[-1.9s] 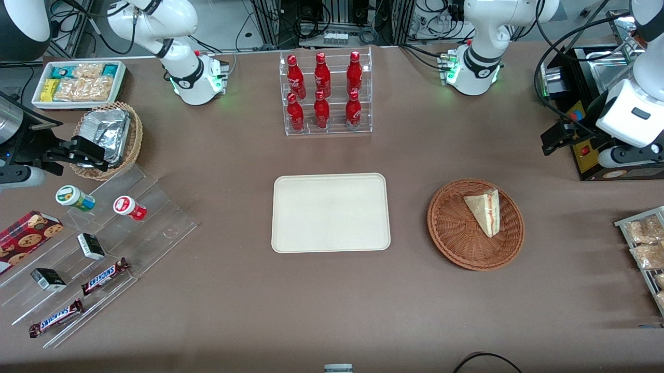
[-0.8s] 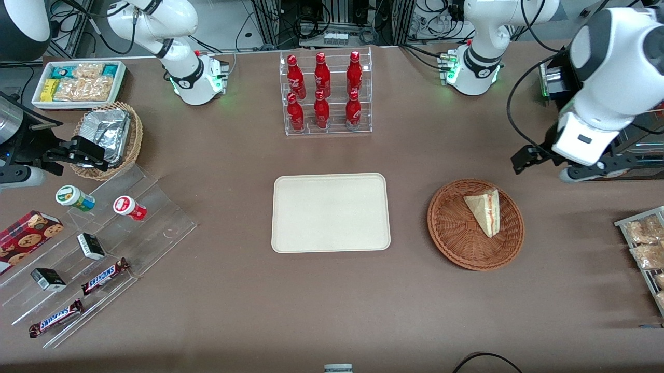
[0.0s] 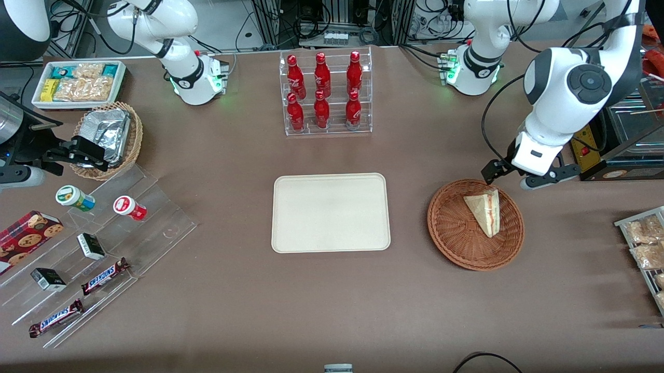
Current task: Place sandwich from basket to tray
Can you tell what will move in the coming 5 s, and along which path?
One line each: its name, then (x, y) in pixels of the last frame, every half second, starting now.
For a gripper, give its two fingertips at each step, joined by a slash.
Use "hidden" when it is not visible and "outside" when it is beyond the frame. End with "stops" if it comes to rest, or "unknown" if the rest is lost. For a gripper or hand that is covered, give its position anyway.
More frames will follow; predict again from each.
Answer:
triangular sandwich: (485, 211) (485, 211) (485, 211) (485, 211) (485, 211) (487, 211) (491, 209) (468, 208) (438, 206) (409, 212) (386, 216)
gripper: (489, 182)/(519, 173) (486, 186)/(514, 177) (486, 197)/(512, 187) (481, 202)/(505, 192) (481, 201)/(497, 193) (488, 199)/(492, 197) (492, 195)/(496, 194) (470, 193)/(475, 192) (439, 189)/(444, 188) (410, 194)/(414, 193) (384, 201)/(388, 201)

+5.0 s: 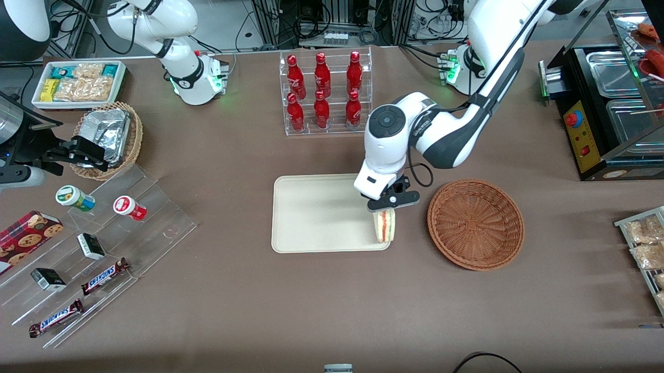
triangular sandwich: (384, 217) (367, 209) (360, 206) (357, 213) (356, 219) stops
gripper: (383, 201)/(387, 200) (365, 194)/(370, 193) (361, 192)/(365, 192) (357, 201)/(361, 200) (356, 206)/(360, 206) (348, 207)/(368, 205) (343, 210)/(372, 206) (359, 204)/(392, 198) (386, 201)/(421, 192) (434, 204)/(472, 194) (498, 196)/(539, 186)

